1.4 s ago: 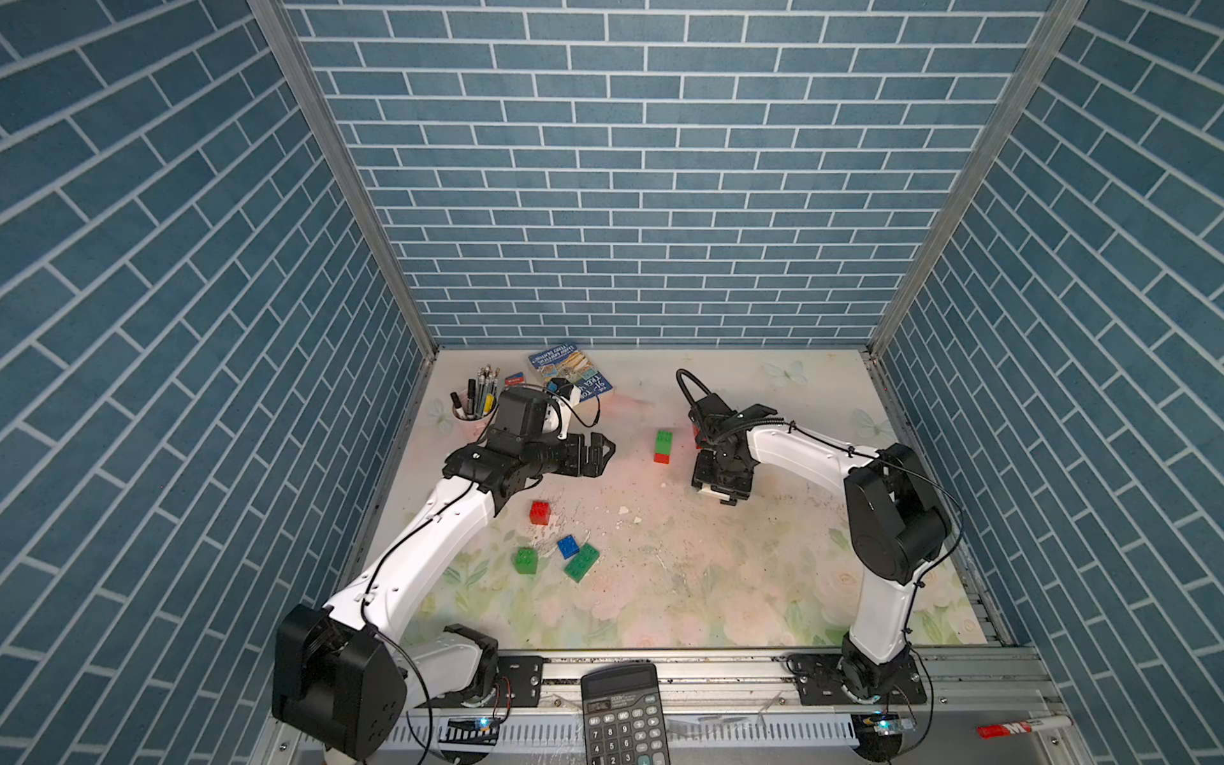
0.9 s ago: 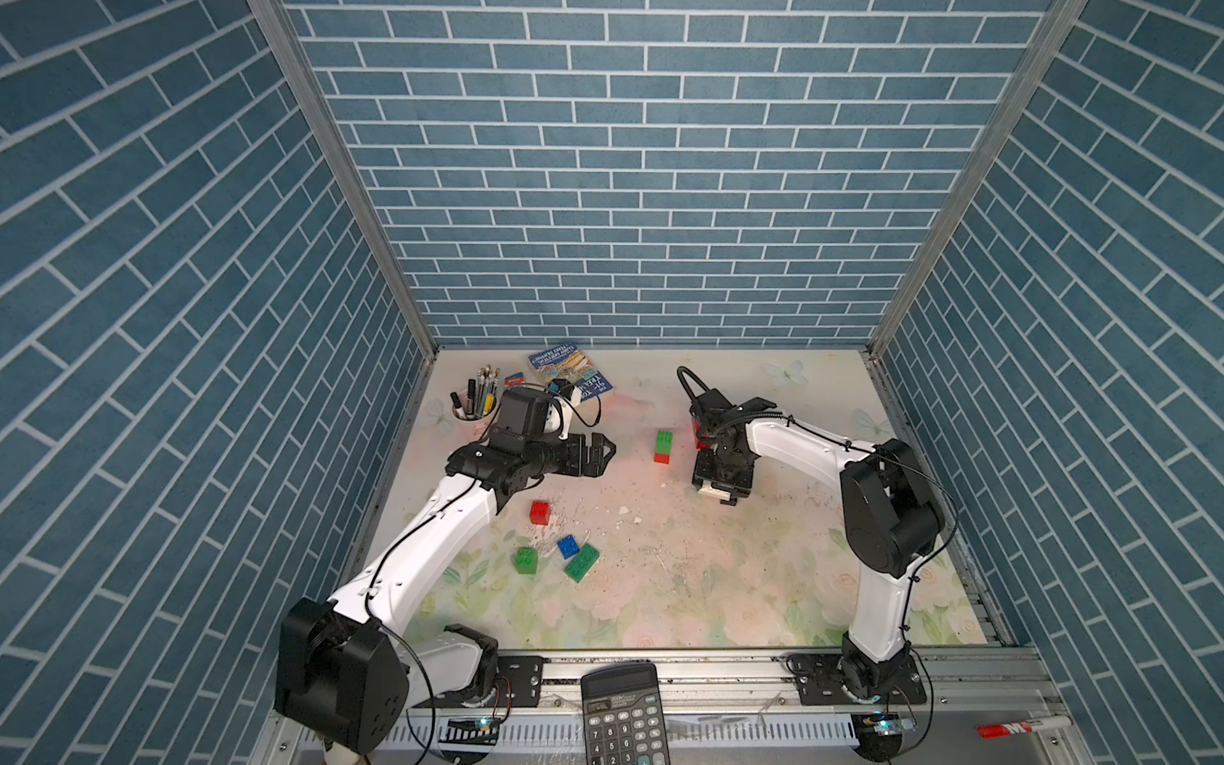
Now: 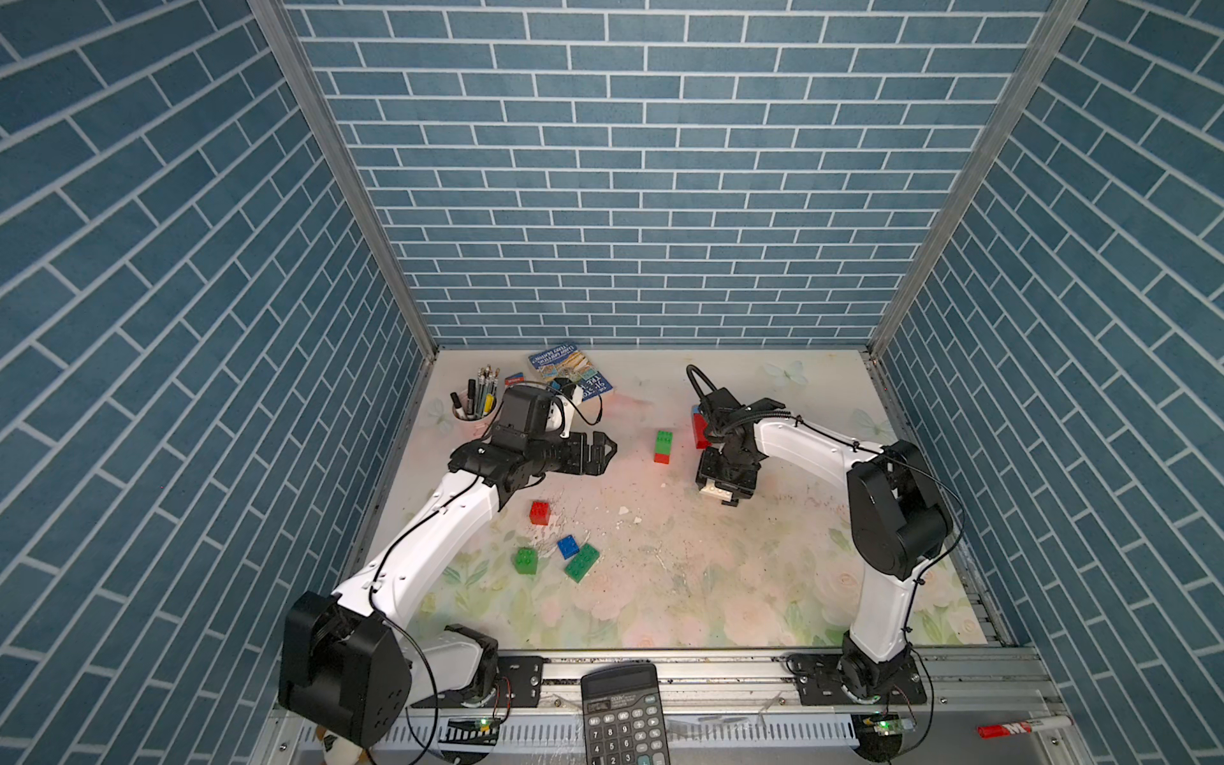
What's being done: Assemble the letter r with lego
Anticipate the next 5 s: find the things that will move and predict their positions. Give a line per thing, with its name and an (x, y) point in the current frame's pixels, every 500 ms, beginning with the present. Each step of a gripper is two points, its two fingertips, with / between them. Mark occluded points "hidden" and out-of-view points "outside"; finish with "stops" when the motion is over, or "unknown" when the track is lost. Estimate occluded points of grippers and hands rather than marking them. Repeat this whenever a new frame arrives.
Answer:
white lego brick: (717, 492) (718, 490) (719, 489) (717, 484) (712, 484) (688, 505) stops
robot's right gripper: (703, 487)/(731, 496) (704, 486)/(731, 495) (705, 486)/(732, 495) (705, 478)/(732, 487) (697, 479)/(725, 487) (676, 503)/(703, 507) stops

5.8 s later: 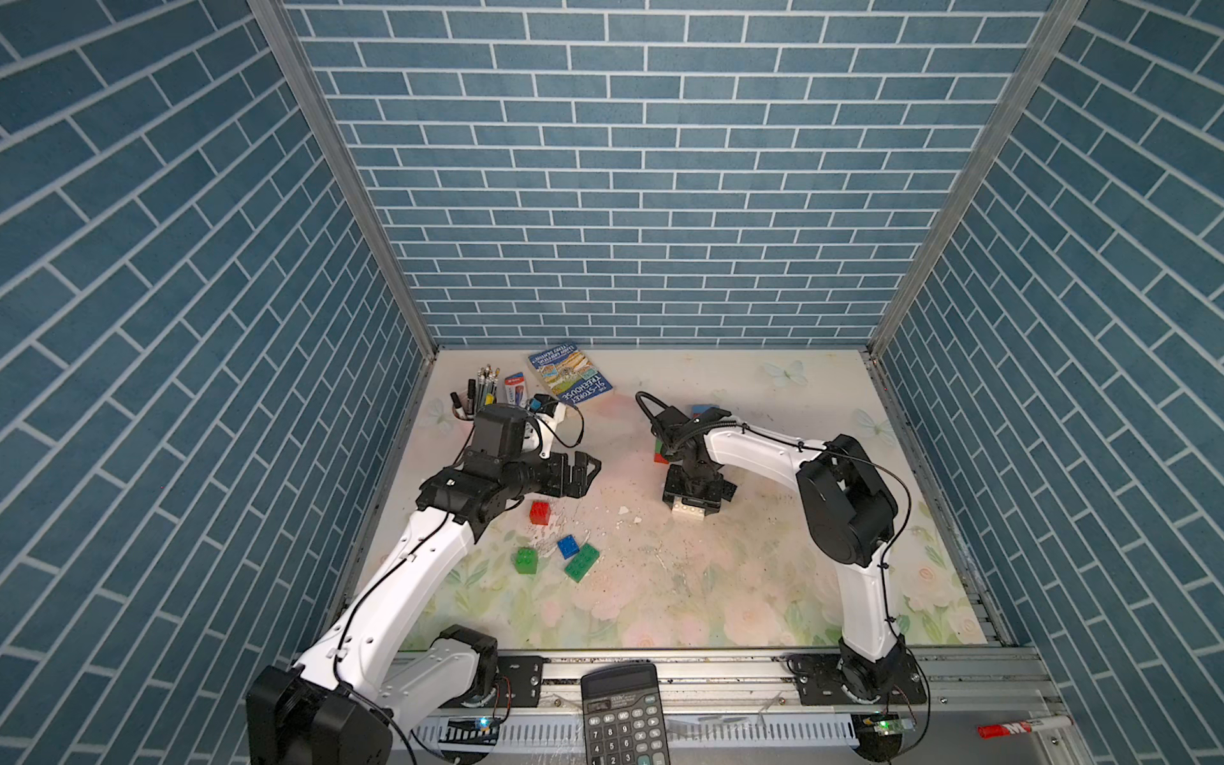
white lego brick: (688, 509) (708, 488) (700, 482) (700, 486) (710, 495) (712, 486) (723, 493) (725, 489) stops
robot's left gripper: (556, 458)/(600, 465) (560, 450)/(603, 457) (562, 439)/(605, 445) (564, 437)/(607, 443) (566, 436)/(609, 442) (567, 440)/(610, 444) (601, 463)/(643, 472) stops
robot's right gripper: (673, 507)/(703, 513) (693, 481)/(722, 489) (685, 474)/(713, 483) (686, 481)/(714, 490) (694, 491)/(722, 500) (695, 481)/(725, 486) (707, 493)/(736, 495) (711, 490)/(741, 491) stops

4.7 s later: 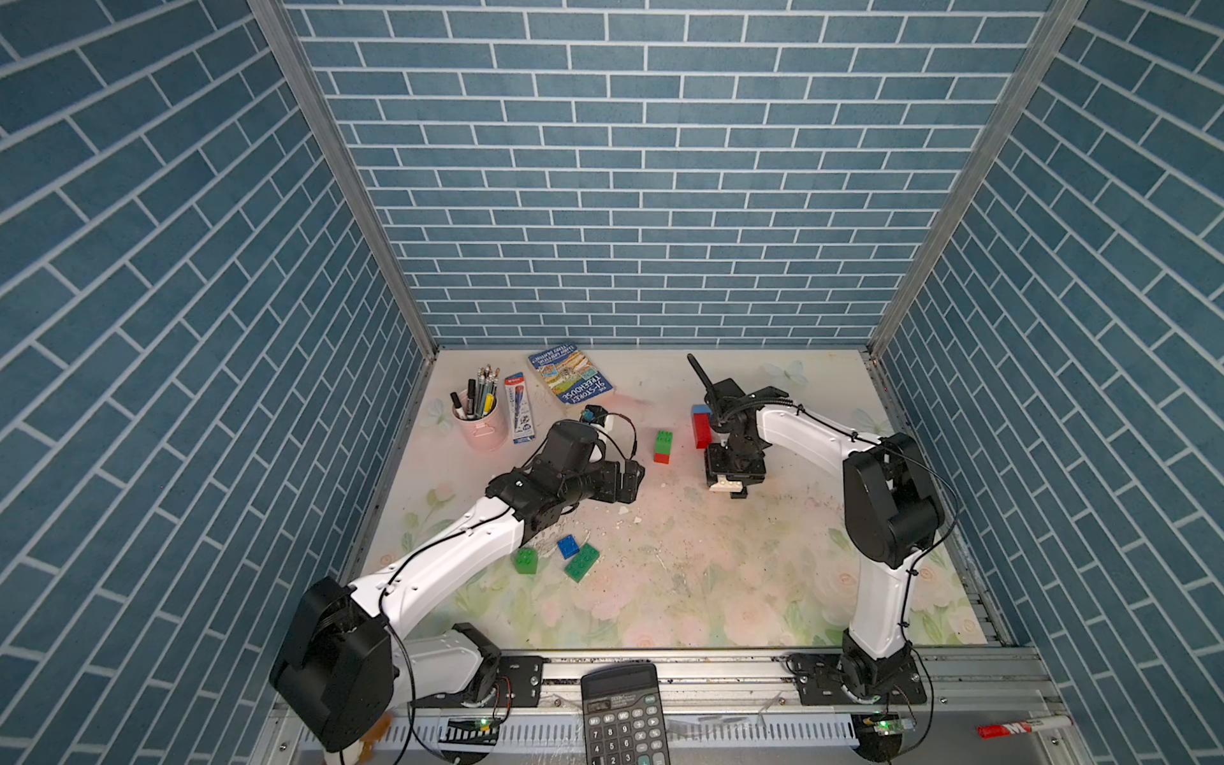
white lego brick: (727, 484) (727, 484) (727, 484) (727, 484) (727, 484) (716, 492) (705, 500) (696, 507) stops
robot's left gripper: (599, 464)/(644, 472) (597, 465)/(642, 473) (596, 464)/(641, 473) (595, 463)/(641, 473) (594, 463)/(640, 473) (589, 463)/(635, 472) (575, 479)/(621, 488) stops
robot's right gripper: (710, 483)/(739, 484) (712, 482)/(741, 483) (710, 482)/(739, 483) (710, 482)/(739, 483) (710, 482)/(739, 483) (699, 481)/(728, 481) (679, 503)/(709, 502) stops

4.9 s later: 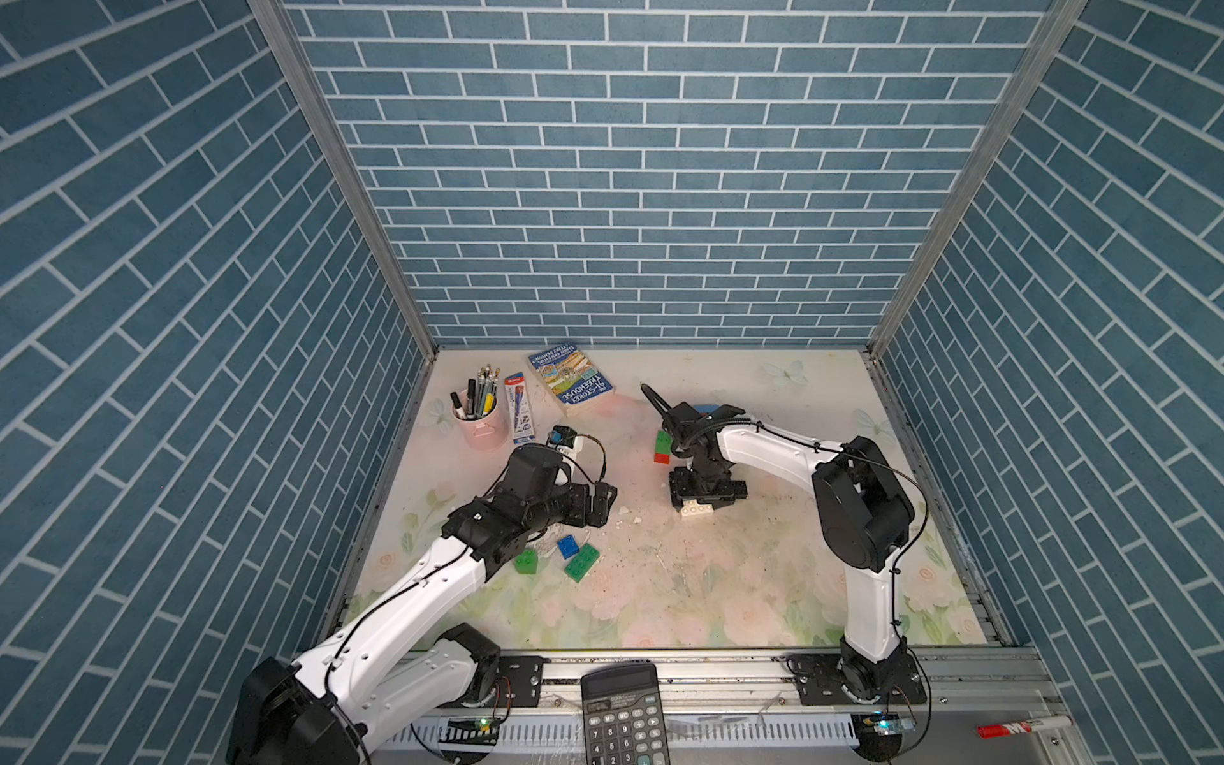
white lego brick: (696, 507) (696, 507) (696, 507) (696, 507) (697, 508) (698, 509) (698, 509) (706, 500) (715, 490) (723, 482) (725, 484)
robot's right gripper: (678, 508)/(712, 507) (679, 509)/(712, 507) (680, 510)/(713, 507) (680, 510)/(713, 507) (681, 510)/(711, 508) (681, 513)/(712, 510) (681, 513)/(714, 510) (684, 512)/(713, 509) (706, 486)/(736, 486) stops

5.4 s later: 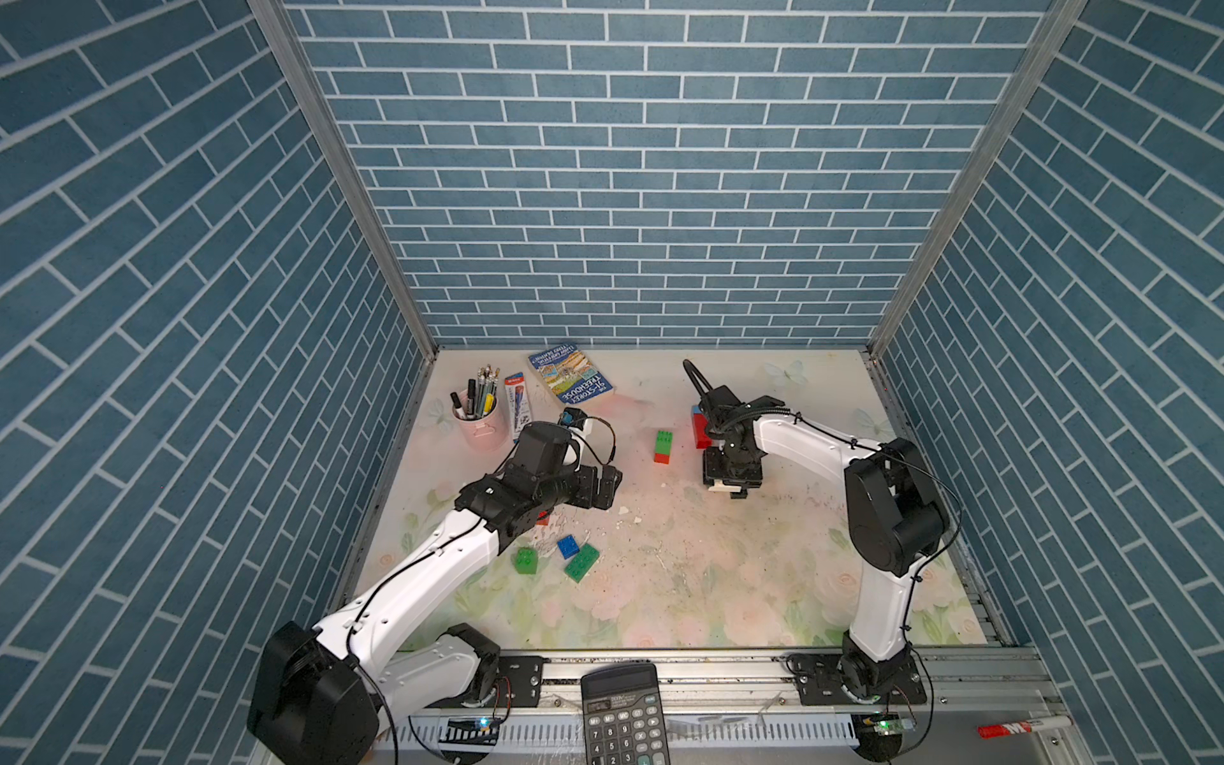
white lego brick: (725, 486) (725, 486) (725, 486) (725, 486) (723, 473) (717, 456) (699, 429) (684, 431) (678, 431) (708, 438) (759, 451)
robot's left gripper: (575, 466)/(621, 476) (574, 469)/(619, 479) (571, 467)/(617, 477) (564, 464)/(610, 473) (560, 458)/(604, 465) (560, 452)/(603, 460) (571, 438)/(611, 445) (585, 436)/(618, 440) (579, 443)/(614, 447) (606, 444)/(643, 452) (635, 435)/(672, 443)
robot's right gripper: (710, 484)/(739, 486) (710, 484)/(739, 488) (710, 485)/(739, 488) (710, 484)/(739, 488) (707, 473)/(736, 478) (700, 445)/(730, 449) (680, 424)/(710, 428) (669, 430)/(699, 433) (659, 427)/(688, 431) (705, 423)/(736, 429) (743, 445)/(775, 452)

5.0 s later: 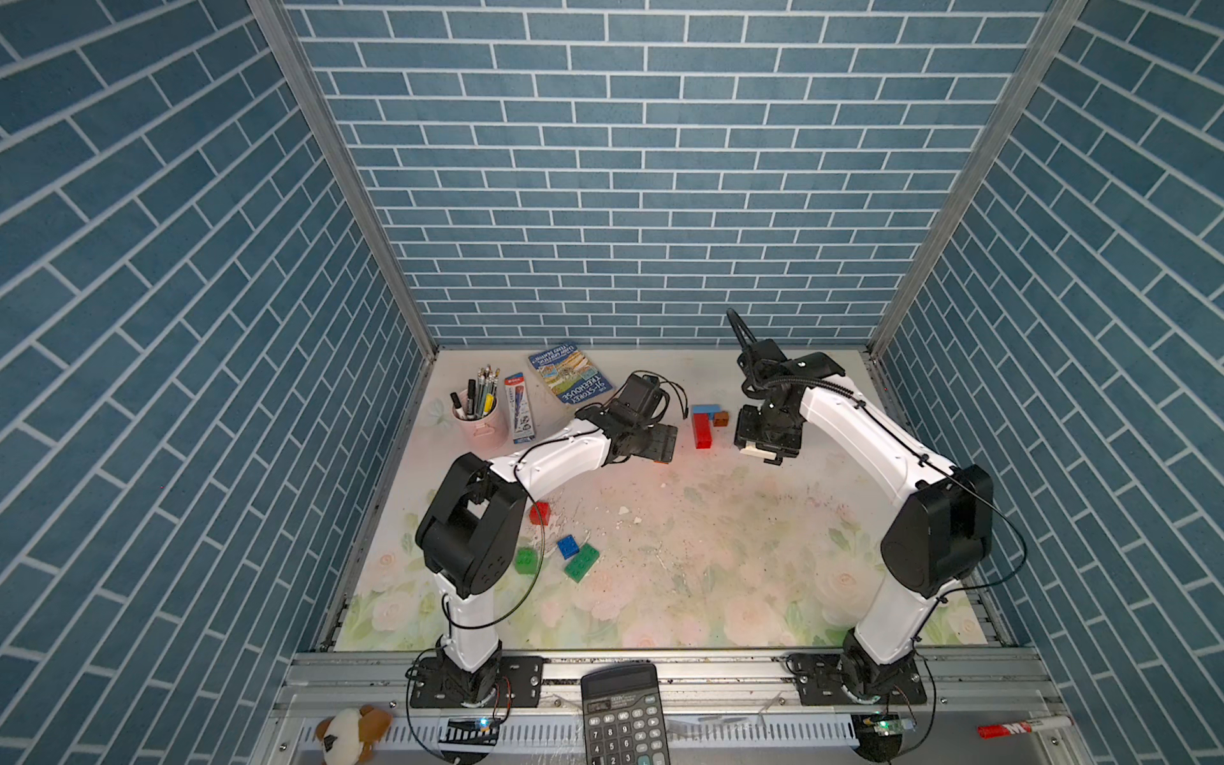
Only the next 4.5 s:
white lego brick: (759, 451) (769, 452) (777, 453) (784, 460) (788, 460) (788, 460) (790, 467) (798, 477) (766, 476) (711, 465)
green and red lego piece: hidden hidden (662, 446) (662, 446) (663, 446) (658, 454) (653, 472) (654, 482) stops
robot's left gripper: (635, 435)/(672, 443) (642, 435)/(675, 442) (647, 437)/(674, 443) (656, 436)/(679, 441) (661, 434)/(675, 437) (658, 437)/(672, 439) (647, 461)/(663, 463) (645, 476)/(665, 476) (632, 455)/(666, 457) (529, 457)/(582, 454)
robot's right gripper: (743, 445)/(775, 452) (758, 447)/(790, 457) (762, 447)/(794, 457) (770, 450)/(802, 461) (773, 450)/(805, 461) (774, 451)/(806, 462) (773, 459)/(805, 470) (781, 469)/(813, 480) (767, 472)/(799, 481) (694, 458)/(725, 463)

